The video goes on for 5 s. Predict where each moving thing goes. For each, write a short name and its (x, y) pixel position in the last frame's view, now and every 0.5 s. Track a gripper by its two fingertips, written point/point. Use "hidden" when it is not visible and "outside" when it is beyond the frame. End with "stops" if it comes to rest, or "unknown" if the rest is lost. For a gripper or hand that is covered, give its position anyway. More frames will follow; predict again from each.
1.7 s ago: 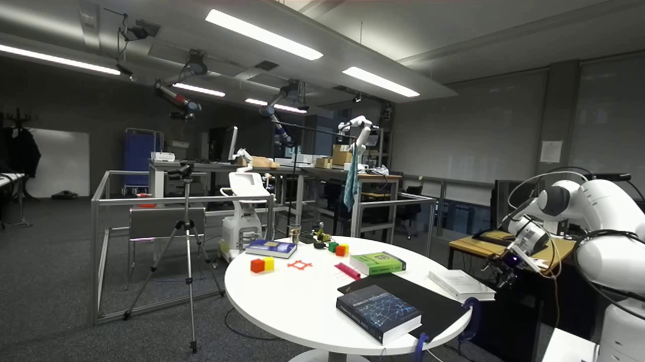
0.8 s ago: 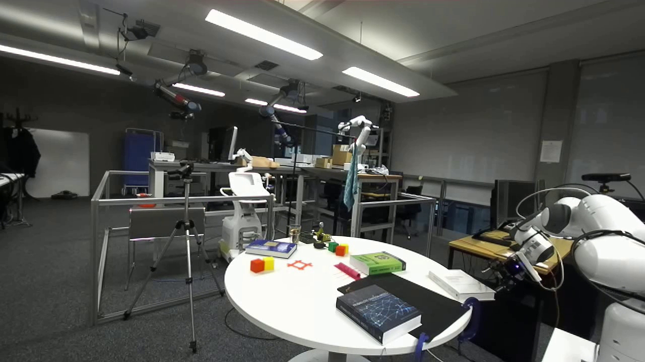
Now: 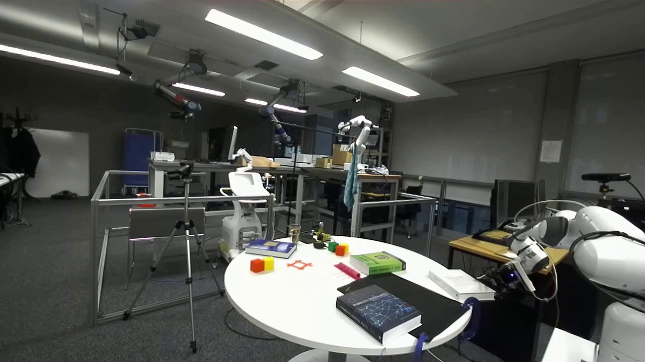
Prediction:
gripper: (489, 298)/(479, 280) (483, 297)/(475, 279) (481, 299)/(474, 280) (479, 300)/(473, 282) (475, 296)/(471, 282) (473, 291)/(471, 281) (473, 289)/(471, 280) (471, 281)/(470, 273) (472, 279)/(471, 271) (474, 280)/(473, 272) (478, 282)/(477, 273)

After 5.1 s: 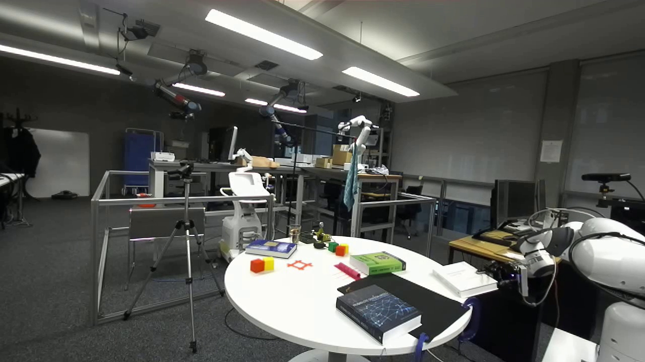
white hardcover book: (464, 279) (465, 279) (465, 279) (465, 269) (463, 262) (462, 256) (462, 256) (463, 262) (464, 273) (462, 278) (459, 277)
gripper: (478, 282)/(477, 274) (479, 283)/(478, 276) (479, 282)/(478, 274) (478, 272)/(477, 265) (476, 260)/(474, 252) (475, 255)/(472, 248) (474, 255)/(471, 247) (475, 258)/(472, 251) (477, 269)/(474, 261) (474, 274)/(472, 265) (470, 272)/(468, 264)

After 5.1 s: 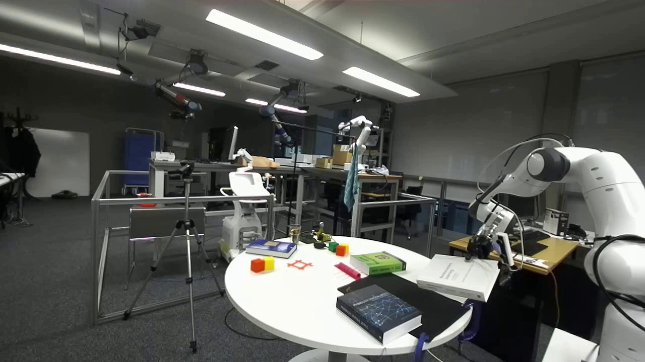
white hardcover book: (459, 277) (459, 283) (460, 287) (458, 291) (450, 298) (440, 285) (430, 273) (419, 271) (409, 276) (401, 281) (398, 287)
gripper: (470, 272)/(468, 263) (471, 275)/(469, 267) (471, 280)/(468, 272) (470, 287)/(467, 279) (461, 289)/(458, 281) (451, 281)/(449, 274) (441, 265)/(441, 258) (432, 267)/(432, 259) (423, 270)/(422, 263) (416, 278)/(415, 270) (413, 285)/(412, 276)

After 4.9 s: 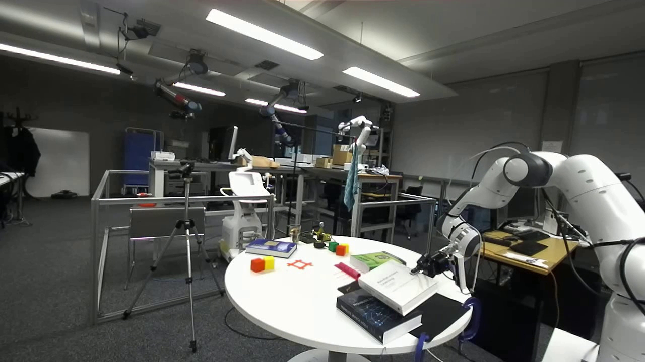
white hardcover book: (398, 287) (398, 289) (398, 290) (396, 296) (392, 296) (389, 295) (388, 295) stops
gripper: (413, 285)/(412, 276) (413, 287)/(412, 279) (412, 288)/(411, 279) (412, 295)/(411, 286) (407, 295)/(406, 286) (405, 295)/(405, 287) (403, 293)/(403, 285) (402, 294)/(402, 286) (399, 293)/(399, 285) (400, 297)/(400, 282) (401, 299)/(400, 282)

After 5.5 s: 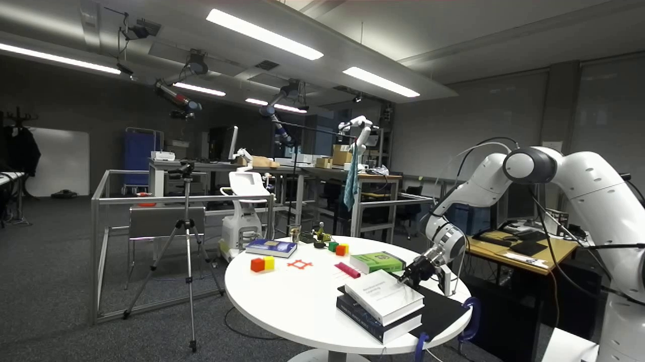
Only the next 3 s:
gripper: (401, 299)/(400, 285) (407, 301)/(405, 291) (415, 288)/(413, 283) (421, 281)/(422, 278) (425, 265)/(428, 264) (430, 245)/(432, 245) (430, 247)/(432, 246)

